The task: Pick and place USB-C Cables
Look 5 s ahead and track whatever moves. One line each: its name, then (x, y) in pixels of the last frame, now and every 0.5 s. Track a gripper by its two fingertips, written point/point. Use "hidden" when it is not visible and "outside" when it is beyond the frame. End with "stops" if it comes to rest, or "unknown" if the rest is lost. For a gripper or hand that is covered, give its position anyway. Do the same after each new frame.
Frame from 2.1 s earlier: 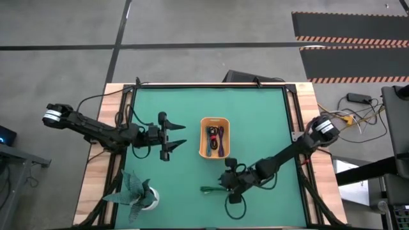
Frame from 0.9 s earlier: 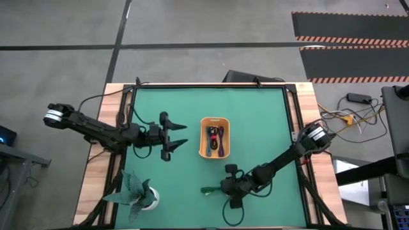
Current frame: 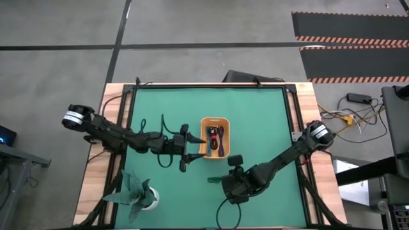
green coiled USB-C cable: (222, 179) (223, 168) (220, 159) (218, 152) (216, 150) (215, 147) (218, 142) (217, 136) (214, 131) stops
robot's left gripper: (206, 142)/(205, 153) (208, 148)/(207, 158) (213, 151)/(212, 161) (213, 151)/(212, 161) (213, 151)/(213, 158) (213, 150)/(213, 151) (214, 147)/(214, 147) (208, 132)/(209, 132) (209, 133)/(209, 134) (209, 133)/(209, 133) (215, 138)/(216, 138)
robot's right gripper: (227, 181)/(226, 181) (228, 169)/(228, 169) (225, 159)/(225, 159) (222, 150)/(222, 150) (220, 148)/(220, 148) (220, 147)/(219, 144) (228, 140)/(228, 133) (245, 128)/(247, 121) (247, 125)/(250, 118) (246, 136)/(247, 130) (255, 131)/(257, 126)

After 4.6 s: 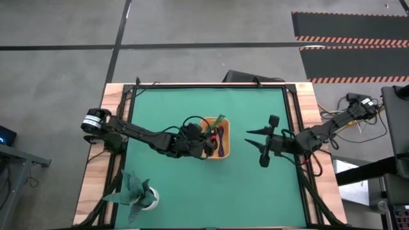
green coiled USB-C cable: (213, 127) (214, 130) (215, 134) (215, 135) (215, 135) (215, 135) (215, 138) (216, 143) stops
robot's left gripper: (210, 133)/(210, 133) (213, 138)/(213, 138) (214, 139)/(214, 139) (215, 141)/(216, 141) (214, 141)/(215, 141) (215, 140)/(215, 140) (215, 140)/(217, 140) (213, 140)/(219, 141) (209, 135)/(211, 142) (184, 134)/(184, 134) (165, 126)/(165, 126)
robot's right gripper: (248, 136)/(249, 130) (257, 130)/(258, 125) (258, 130)/(259, 124) (257, 130)/(258, 125) (257, 130)/(258, 125) (257, 131)/(259, 125) (257, 131)/(258, 125) (257, 131)/(258, 125) (259, 139)/(259, 134) (262, 134)/(262, 131) (265, 119)/(265, 118)

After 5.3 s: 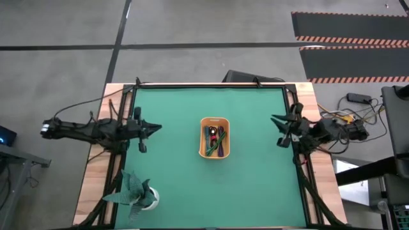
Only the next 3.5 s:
robot's right gripper: (271, 117)/(272, 116) (267, 126)/(268, 124) (268, 134)/(268, 133) (264, 137)/(264, 136) stops

